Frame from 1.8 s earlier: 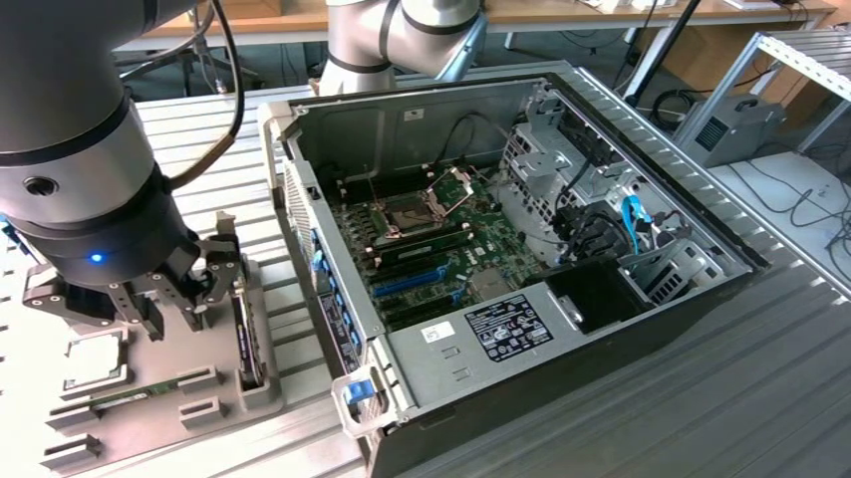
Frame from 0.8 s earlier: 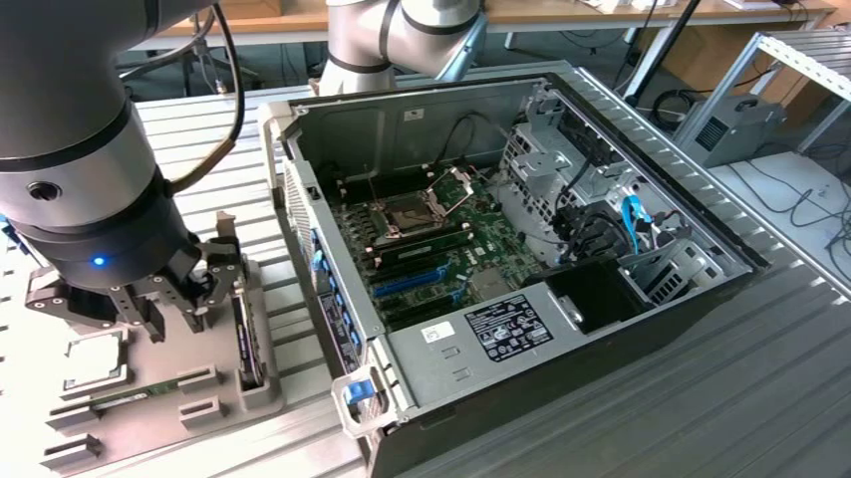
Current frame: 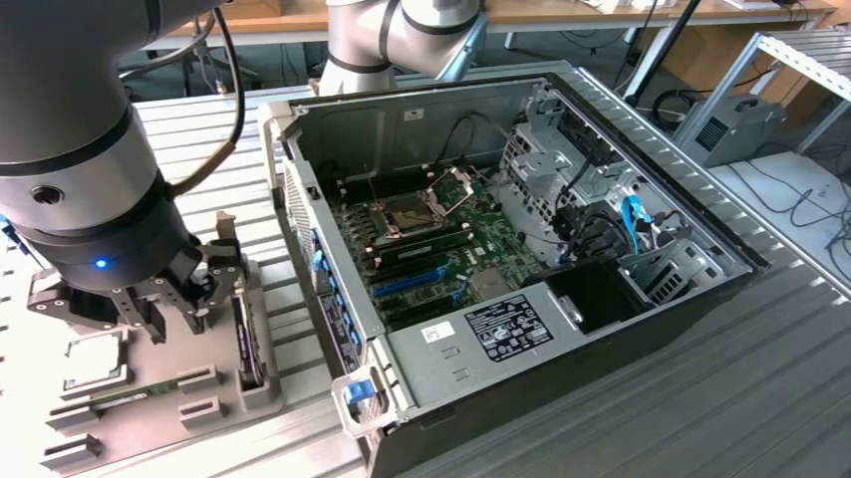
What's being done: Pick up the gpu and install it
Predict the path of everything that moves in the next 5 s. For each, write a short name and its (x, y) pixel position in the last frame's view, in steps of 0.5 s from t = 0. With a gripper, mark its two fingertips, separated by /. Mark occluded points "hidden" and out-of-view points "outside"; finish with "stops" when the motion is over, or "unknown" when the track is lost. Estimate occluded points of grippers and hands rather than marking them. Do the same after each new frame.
gripper: (199, 326)/(166, 333) (199, 327)/(167, 334) (203, 327)/(171, 334) (209, 326)/(177, 333) (214, 325)/(182, 332) (219, 324)/(187, 331) (226, 323)/(195, 330) (238, 321)/(207, 328) (250, 319)/(220, 326) (258, 316)/(228, 323) (258, 311)/(229, 318)

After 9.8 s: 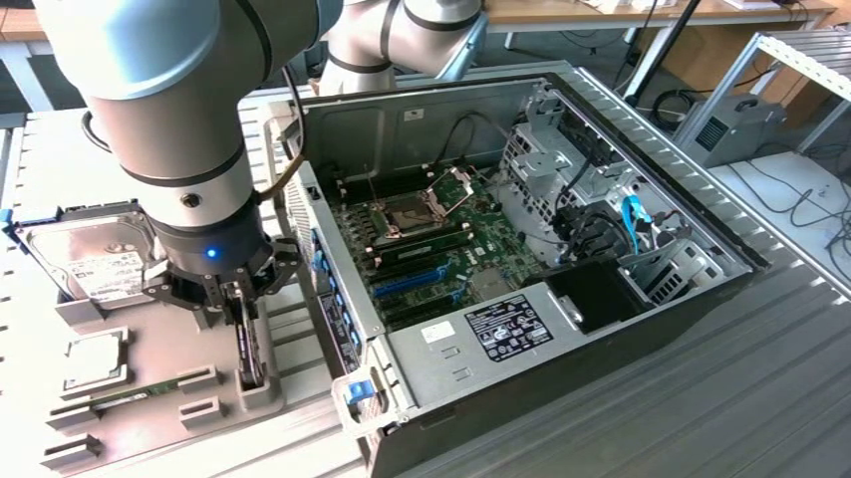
slim graphics card: (245, 321) (245, 321) (243, 317) (241, 309) (239, 303) (237, 297) (235, 291) (233, 285) stops
gripper: (254, 312)/(238, 315) (254, 312)/(238, 315) (253, 310)/(237, 314) (250, 300)/(234, 304) (247, 287)/(229, 291) (244, 276)/(225, 279) (243, 273)/(224, 277) (242, 270)/(223, 274) (241, 268)/(222, 272) stops

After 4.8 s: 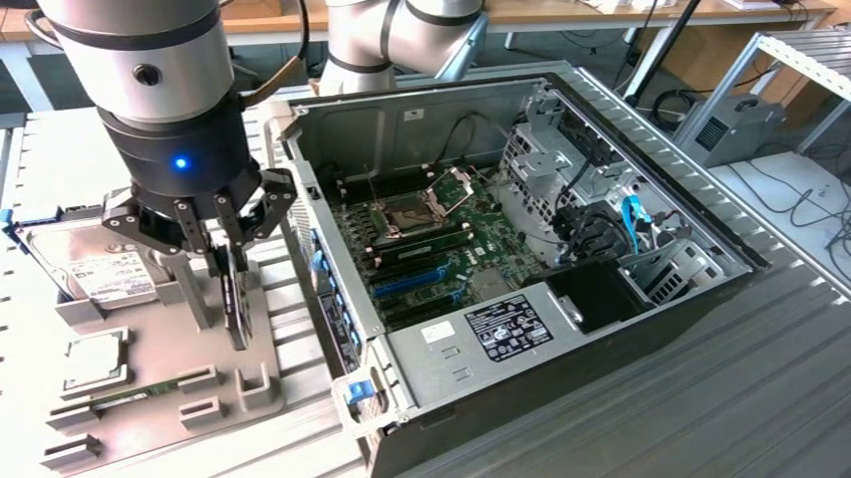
slim graphics card: (231, 280) (231, 278) (230, 275) (229, 273) (228, 270) (227, 268) (226, 265) (225, 262) (224, 259) (223, 256) (223, 252)
gripper: (240, 264)/(221, 267) (239, 261)/(220, 265) (238, 258)/(219, 262) (238, 256)/(218, 259) (237, 253)/(217, 256) (236, 250)/(216, 253) (235, 247)/(215, 251) (235, 245)/(214, 248) (234, 241)/(213, 245) (233, 238)/(212, 242) (232, 234)/(211, 237)

